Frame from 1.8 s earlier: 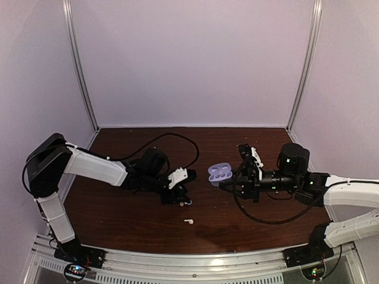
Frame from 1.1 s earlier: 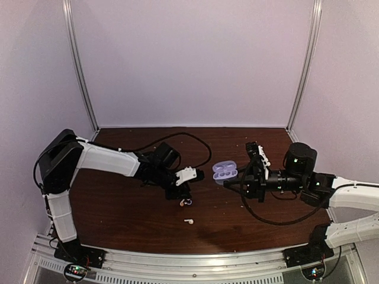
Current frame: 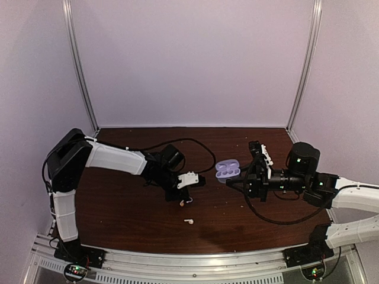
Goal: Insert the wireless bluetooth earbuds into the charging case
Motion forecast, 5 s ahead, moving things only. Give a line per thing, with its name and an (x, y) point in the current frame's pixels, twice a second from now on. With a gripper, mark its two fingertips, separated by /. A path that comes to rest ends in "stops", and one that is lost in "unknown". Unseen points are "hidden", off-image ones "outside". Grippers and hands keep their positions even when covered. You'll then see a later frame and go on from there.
purple charging case: (228, 170) (233, 165) (236, 149) (230, 144) (229, 143) stops
purple clip earbud: (189, 200) (192, 179) (192, 125) (212, 134) (220, 138) (223, 139) stops
left gripper: (185, 201)/(190, 198) (190, 181)/(192, 178) (191, 127)/(191, 123) (211, 137)/(211, 134) (219, 140)/(219, 137) (223, 141)/(223, 138) stops
right gripper: (226, 182)/(232, 173) (230, 176)/(238, 167) (230, 161)/(240, 153) (225, 155)/(236, 148) (222, 153)/(235, 147) stops

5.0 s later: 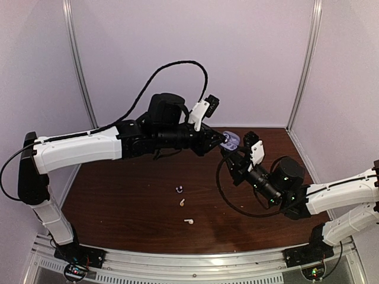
purple clip earbud: (226, 138) (226, 140) (226, 140) (225, 140) (226, 140) (226, 141) (224, 141) (222, 142) stops
left gripper: (226, 140)/(225, 137) (226, 142)/(225, 138) (225, 142)/(225, 138) (225, 142)/(224, 138) (226, 143)/(224, 139) (224, 145)/(223, 140) (219, 147)/(219, 143) (221, 146)/(222, 141) (225, 144)/(226, 140) stops

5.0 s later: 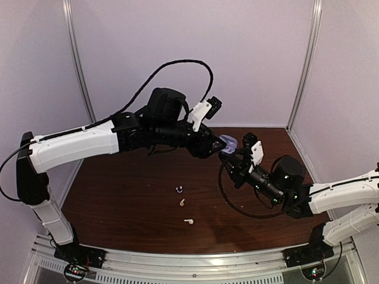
purple charging case: (227, 145) (223, 154) (219, 168) (219, 168) (220, 167) (222, 166) (225, 165) (238, 163) (238, 163) (239, 163) (243, 160)
purple clip earbud: (220, 144) (217, 155) (212, 169) (212, 170) (213, 169) (215, 169) (219, 168) (231, 165) (232, 164) (232, 164) (237, 161)
left gripper: (225, 147)/(226, 143) (210, 138)/(204, 121) (211, 155)/(209, 138) (211, 164)/(210, 149) (210, 168)/(209, 152) (206, 168)/(204, 153) (200, 170)/(196, 156) (181, 181)/(178, 173) (179, 185)/(179, 179) (177, 190)/(179, 185) (177, 191)/(180, 185)
right gripper: (220, 154)/(234, 150) (218, 166)/(230, 157) (216, 179)/(227, 169) (216, 180)/(227, 169) (217, 179)/(228, 168) (219, 178)/(230, 167) (223, 176)/(233, 166) (234, 174)/(245, 166) (235, 173)/(245, 165) (235, 173)/(246, 165) (239, 170)/(250, 163)

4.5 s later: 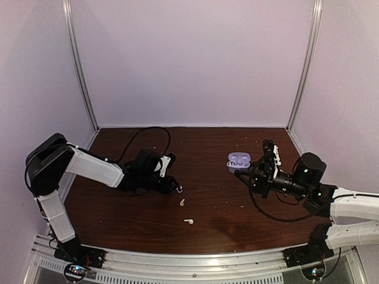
purple charging case: (239, 163) (243, 160) (248, 157) (252, 154) stops
purple clip earbud: (232, 164) (237, 161) (241, 158) (246, 154) stops
purple clip earbud: (179, 189) (180, 188) (180, 187) (181, 186) (181, 186) (174, 184) (173, 183) (174, 183) (178, 184) (184, 187) (183, 186)
left gripper: (176, 190)/(179, 185) (177, 191)/(180, 185) (177, 192)/(181, 184) (177, 193)/(182, 184) (178, 188)/(182, 184) (173, 184)/(178, 180) (169, 184)/(173, 180) (170, 186)/(174, 181) (175, 187)/(179, 182) (181, 190)/(185, 186) (181, 188)/(185, 184)
right gripper: (235, 173)/(246, 165) (239, 170)/(250, 163) (243, 166)/(254, 161) (246, 163)/(258, 159) stops

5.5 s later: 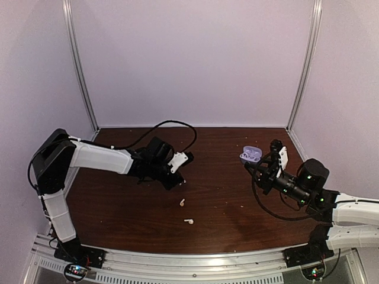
purple charging case: (251, 156) (238, 163) (226, 170) (218, 176) (217, 178) (217, 176) (216, 178) stops
purple clip earbud: (245, 156) (232, 164) (220, 172) (212, 178) (212, 180) (211, 179) (210, 181) stops
purple clip earbud: (182, 182) (195, 176) (207, 170) (214, 168) (213, 173) (212, 172) (212, 174) stops
left gripper: (180, 183)/(184, 180) (193, 176)/(196, 172) (205, 168)/(208, 165) (213, 166)/(216, 162) (212, 173)/(217, 168) (208, 157)/(207, 148) (206, 165)/(205, 156) (209, 179)/(210, 172) (209, 178)/(210, 173) stops
right gripper: (245, 164)/(257, 160) (234, 172)/(245, 166) (223, 180)/(232, 173) (217, 186)/(224, 177) (216, 189)/(224, 179) (216, 188)/(224, 178) (216, 189)/(223, 180) stops

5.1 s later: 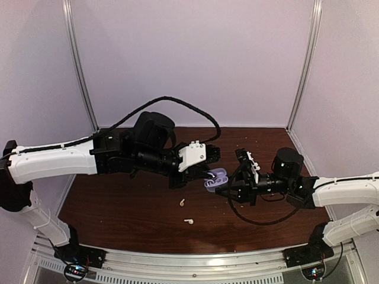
purple clip earbud: (212, 176) (211, 176) (211, 176) (211, 176) (211, 177) (211, 176) (212, 171) (216, 171) (221, 174) (221, 175) (224, 175)
left gripper: (212, 177)/(211, 172) (210, 175)/(210, 170) (211, 176)/(210, 169) (211, 176)/(210, 168) (210, 176)/(211, 170) (210, 174)/(212, 170) (211, 169)/(213, 165) (215, 168)/(217, 164) (220, 172)/(222, 168) stops

